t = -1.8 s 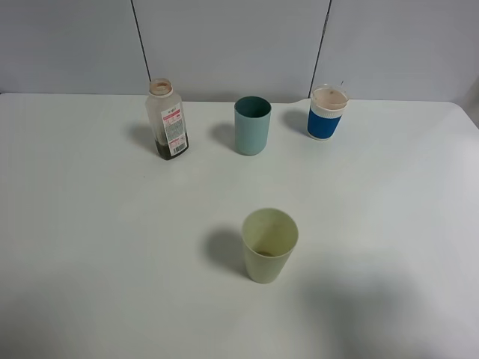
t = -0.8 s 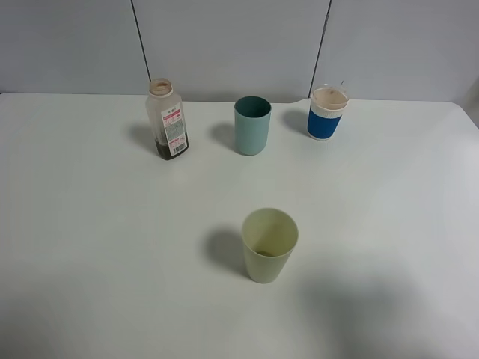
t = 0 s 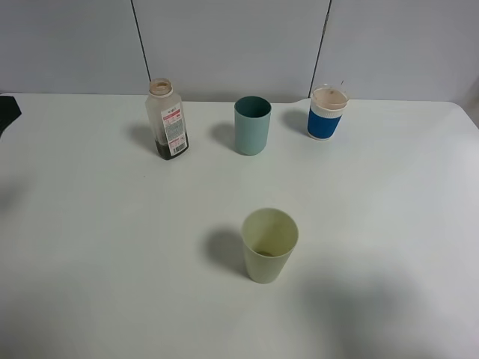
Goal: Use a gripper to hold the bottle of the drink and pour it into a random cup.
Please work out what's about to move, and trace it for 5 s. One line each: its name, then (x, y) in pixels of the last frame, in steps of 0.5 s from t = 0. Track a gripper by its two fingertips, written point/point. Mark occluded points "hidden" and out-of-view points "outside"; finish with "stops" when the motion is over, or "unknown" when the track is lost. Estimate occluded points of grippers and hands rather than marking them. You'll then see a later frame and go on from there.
clear plastic drink bottle: (167, 120) (167, 120) (167, 120) (167, 120) (167, 120) (167, 120) (167, 120) (168, 120) (174, 120) (175, 120) (178, 120)
black robot gripper: (20, 109)/(0, 93) (81, 132)/(54, 126) (116, 168)/(87, 154) (131, 165)/(95, 146) (141, 157)/(104, 137) (151, 151)/(114, 131) (166, 147)/(130, 126) (184, 142)/(149, 122) (203, 138)/(167, 119) (206, 134)/(171, 117) (203, 134)/(174, 120)

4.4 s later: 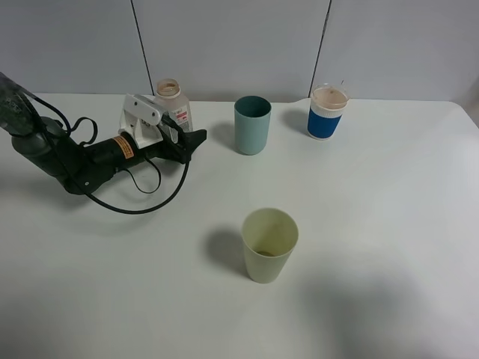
clear plastic drink bottle: (174, 120) (177, 120) (180, 120) (182, 113) (179, 111) (187, 111) (182, 103) (192, 96) (201, 88) (205, 87) (205, 86)
black robot gripper: (207, 134)/(170, 116) (204, 134)/(173, 119) (201, 135)/(177, 123) (196, 133)/(175, 120) (188, 133)/(170, 118) (194, 135)/(177, 120) (185, 128)/(170, 112) (194, 120)/(181, 104) (203, 111)/(190, 95) (205, 109)/(192, 93) (204, 105)/(192, 90)

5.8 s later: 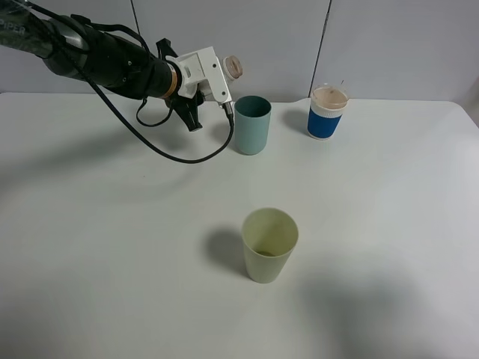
clear plastic drink bottle: (204, 84) (204, 84) (204, 84) (209, 76) (210, 76) (211, 76) (211, 77) (208, 76) stops
black robot gripper: (204, 99)/(192, 85) (203, 99)/(193, 84) (202, 98)/(193, 83) (207, 90)/(198, 74) (207, 89)/(200, 73) (207, 90)/(201, 73) (206, 89)/(201, 72) (203, 88)/(199, 70) stops

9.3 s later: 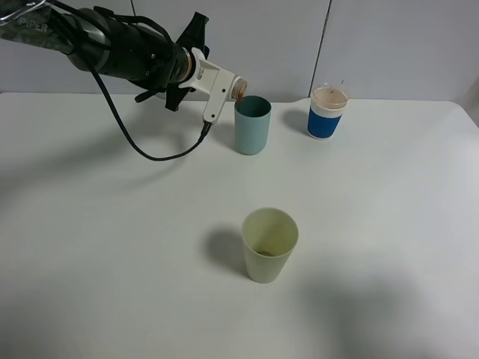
clear plastic drink bottle: (207, 69) (210, 68) (212, 67) (214, 67) (213, 68) (216, 63) (220, 58) (221, 59) (221, 58) (220, 50) (220, 42)
black robot gripper: (198, 79)/(202, 61) (200, 78)/(205, 60) (202, 77)/(207, 59) (203, 78)/(209, 60) (201, 77)/(209, 60) (204, 72)/(213, 55) (208, 67)/(217, 50) (208, 68)/(218, 51) (209, 67)/(218, 50) (211, 61)/(214, 44) (213, 55)/(210, 38)

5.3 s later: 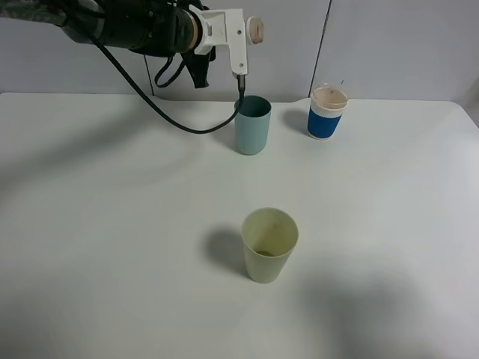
clear plastic drink bottle: (219, 37) (197, 12) (186, 16) (155, 19) (134, 40) (127, 64) (131, 91) (143, 120) (153, 134) (154, 136) (153, 139)
black robot gripper: (215, 52)/(208, 34) (201, 31)/(185, 17) (198, 38)/(176, 24) (176, 31)/(148, 24) (158, 55)/(128, 48) (151, 79)/(121, 71) (155, 104)/(125, 96) (166, 131)/(137, 123) (174, 144)/(146, 135) (176, 146)/(147, 137) (180, 152)/(142, 139)

